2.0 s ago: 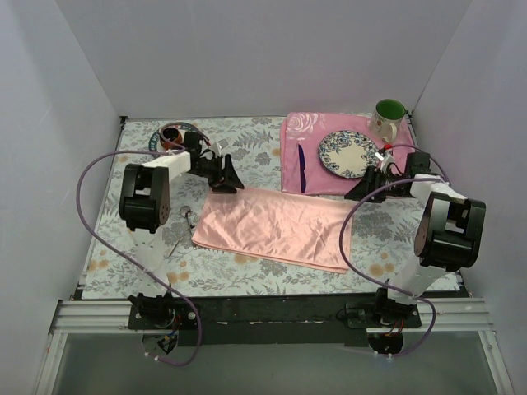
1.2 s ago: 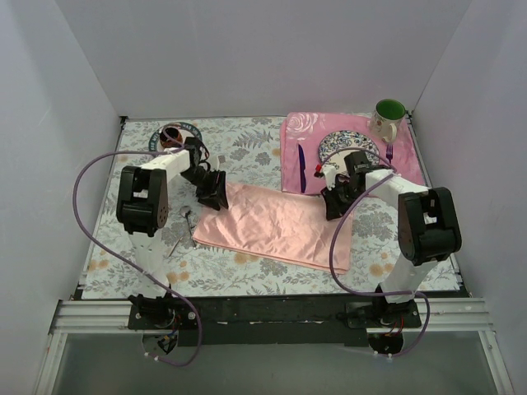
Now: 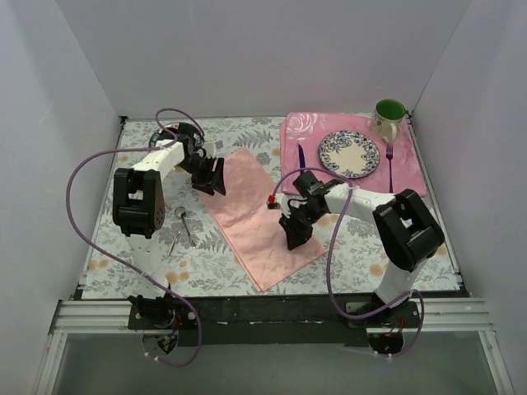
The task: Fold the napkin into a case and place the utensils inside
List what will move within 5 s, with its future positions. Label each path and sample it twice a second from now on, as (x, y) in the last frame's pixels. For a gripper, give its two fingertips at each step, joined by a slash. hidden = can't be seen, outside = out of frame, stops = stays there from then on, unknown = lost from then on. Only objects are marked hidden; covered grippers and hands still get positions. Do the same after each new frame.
robot's left gripper: (214, 194)/(226, 194) (219, 191)/(229, 190) (202, 158)/(216, 156) (200, 152)/(210, 150) (200, 160)/(208, 158) (200, 166)/(208, 164) (201, 164)/(209, 162) (203, 162)/(209, 160) (206, 162)/(209, 161) stops
robot's right gripper: (288, 249)/(289, 247) (266, 264)/(266, 262) (255, 169)/(260, 162) (261, 145)/(270, 140) (264, 143)/(272, 140) (265, 150)/(271, 148) (264, 151)/(268, 150) (265, 151)/(265, 151) (263, 152)/(264, 152) (259, 152)/(264, 150) (262, 148)/(267, 148)

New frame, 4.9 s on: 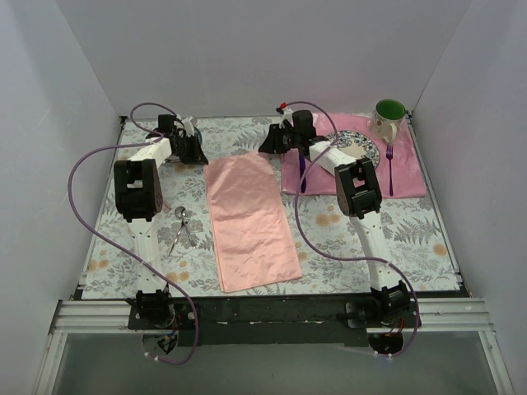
peach satin napkin: (250, 221) (250, 221) (250, 221) (251, 221) (251, 221) (250, 209) (247, 200) (245, 200) (247, 211) (249, 218) (249, 221)
robot's left gripper: (207, 163)/(209, 163) (207, 163)/(209, 163) (208, 163)/(209, 163) (207, 156)/(208, 156) (207, 167)/(208, 168) (208, 143)/(209, 143) (202, 139)/(204, 140) (199, 139)/(200, 139) (208, 173)/(209, 174) (217, 221)/(218, 222) (216, 211)/(217, 212)
robot's right gripper: (260, 149)/(265, 149) (265, 150)/(269, 150) (265, 152)/(265, 152) (269, 146)/(269, 146) (276, 149)/(276, 149) (273, 130)/(273, 130) (268, 126)/(268, 126) (266, 130)/(266, 130) (276, 150)/(276, 150) (284, 194)/(284, 194) (284, 191)/(284, 191)

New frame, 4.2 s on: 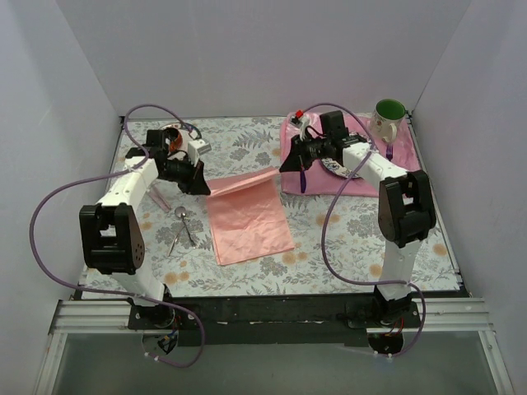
peach satin napkin: (249, 216) (249, 219) (249, 222) (249, 225) stops
robot's left gripper: (210, 192)/(211, 193) (216, 221)/(218, 222) (214, 203)/(215, 204) (217, 235)/(217, 237) stops
robot's right gripper: (280, 169)/(280, 169) (285, 199)/(285, 199) (286, 188)/(286, 188) (288, 214)/(288, 214) (289, 217)/(289, 217) (286, 229)/(288, 227) (284, 235)/(288, 233) (282, 237)/(286, 235) (281, 237)/(285, 235) (281, 243)/(285, 243) (280, 244)/(286, 244)

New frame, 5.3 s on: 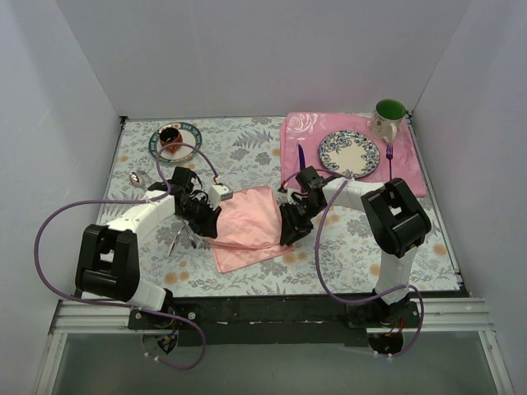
robot's left gripper: (216, 235)/(217, 237) (216, 235)/(217, 237) (216, 235)/(217, 237) (216, 235)/(217, 237) (219, 230)/(220, 231) (225, 241)/(226, 243) (225, 249)/(226, 251) (225, 251)/(226, 252) (225, 248)/(225, 249) (222, 247)/(225, 255) (215, 201)/(223, 206)
robot's right gripper: (281, 244)/(287, 244) (281, 243)/(287, 243) (281, 241)/(286, 241) (281, 239)/(281, 239) (281, 226)/(281, 226) (290, 237)/(290, 237) (292, 243)/(292, 243) (292, 243)/(292, 243) (291, 243)/(291, 243) (290, 246)/(293, 246) (274, 195)/(284, 192)

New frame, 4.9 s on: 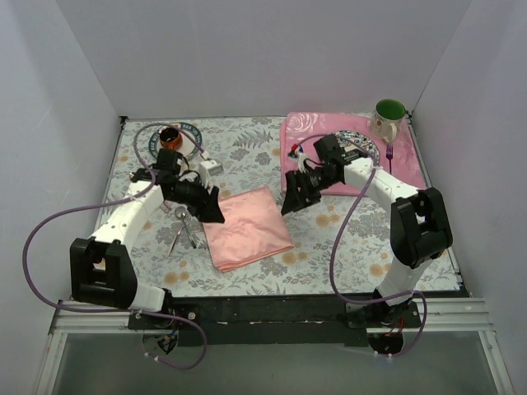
robot's left gripper: (218, 213)/(225, 220) (216, 201)/(222, 197) (218, 204)/(223, 195) (218, 209)/(223, 199) (217, 209)/(221, 199) (219, 203)/(223, 197) (218, 208)/(223, 199) stops
robot's right gripper: (281, 213)/(292, 211) (262, 196)/(271, 197) (237, 196)/(247, 198) (228, 196)/(239, 199) (231, 197)/(241, 201) (231, 197)/(241, 201) (230, 197)/(241, 201) (221, 188)/(230, 196) (222, 191)/(232, 199) (234, 186)/(243, 193) (243, 183)/(252, 190)

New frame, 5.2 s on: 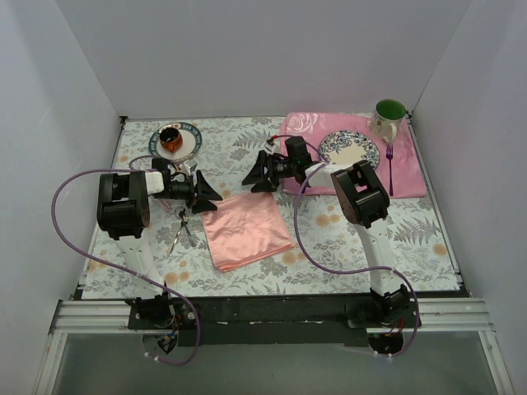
robot's left gripper: (217, 208)/(222, 199) (229, 196)/(235, 189) (224, 203)/(229, 195) (213, 207)/(217, 198) (218, 199)/(221, 193) (243, 188)/(244, 187) (248, 203)/(249, 202) (246, 211)/(247, 210) (246, 209)/(247, 208) (244, 209)/(245, 208) (243, 206)/(244, 205)
robot's right gripper: (243, 183)/(252, 190) (243, 183)/(252, 190) (243, 183)/(252, 190) (243, 184)/(252, 190) (242, 183)/(250, 189) (254, 192)/(259, 194) (268, 224)/(273, 226) (281, 234)/(285, 236) (274, 237)/(278, 238) (285, 253)/(289, 256) (281, 239)/(285, 243)

